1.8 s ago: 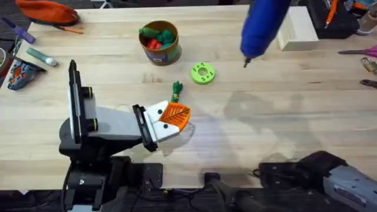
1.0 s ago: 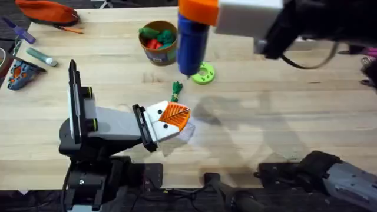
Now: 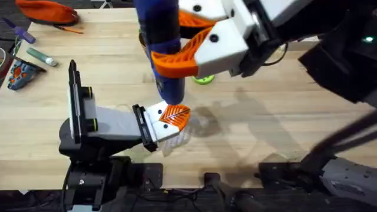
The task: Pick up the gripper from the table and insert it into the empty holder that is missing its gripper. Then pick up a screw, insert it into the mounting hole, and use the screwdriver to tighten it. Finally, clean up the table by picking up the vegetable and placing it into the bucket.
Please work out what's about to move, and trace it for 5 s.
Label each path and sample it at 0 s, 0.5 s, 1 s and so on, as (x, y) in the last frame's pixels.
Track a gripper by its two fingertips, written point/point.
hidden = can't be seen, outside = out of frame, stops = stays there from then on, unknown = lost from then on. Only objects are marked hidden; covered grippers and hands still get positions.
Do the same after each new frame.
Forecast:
blue electric screwdriver: (163, 40) (150, 45) (142, 52) (135, 54) (132, 56) (132, 58) (132, 61) (133, 64) (131, 57) (145, 43) (187, 36)
robot's right gripper: (147, 47)/(146, 44) (135, 53)/(134, 51) (130, 63)/(129, 60) (122, 70)/(121, 67) (122, 70)/(121, 68) (122, 71)/(122, 69) (123, 74)/(122, 71) (124, 75)/(123, 73) (119, 67)/(118, 65) (121, 47)/(121, 45) (167, 22)/(168, 21)

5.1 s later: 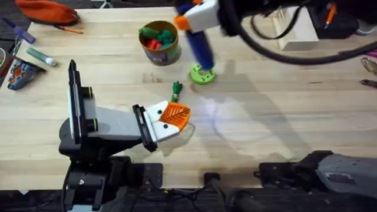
blue electric screwdriver: (196, 34) (266, 38) (264, 64) (258, 70) stops
robot's left gripper: (191, 111)/(191, 111) (191, 111)/(191, 111) (191, 111)/(191, 111) (191, 111)/(191, 111) (191, 111)/(191, 111) (191, 111)/(191, 111) (191, 111)/(191, 111) (191, 111)/(191, 111) (188, 106)/(194, 117) (184, 96)/(199, 127) (167, 79)/(193, 109)
robot's right gripper: (180, 15)/(181, 14) (254, 36)/(254, 35) (252, 65)/(252, 65) (248, 71)/(248, 70) (249, 78)/(250, 56) (246, 58)/(255, 29) (245, 28)/(281, 6) (267, 39)/(310, 28) (265, 62)/(303, 56) stops

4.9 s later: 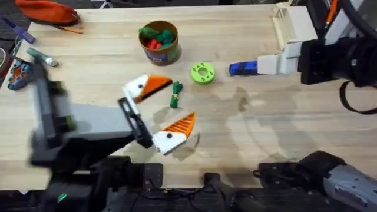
green toy asparagus bundle: (176, 95) (176, 95) (176, 95) (176, 95) (176, 95) (176, 95) (176, 95) (164, 64) (152, 31) (155, 35) (156, 39)
robot's left gripper: (174, 83)/(195, 113) (138, 73)/(171, 90) (140, 69)/(169, 74) (150, 87)/(181, 90) (165, 91)/(191, 94) (171, 95)/(191, 97) (181, 95)/(181, 95) (173, 56)/(173, 56) (153, 15)/(153, 15) (157, 32)/(163, 32) (129, 18)/(164, 21)

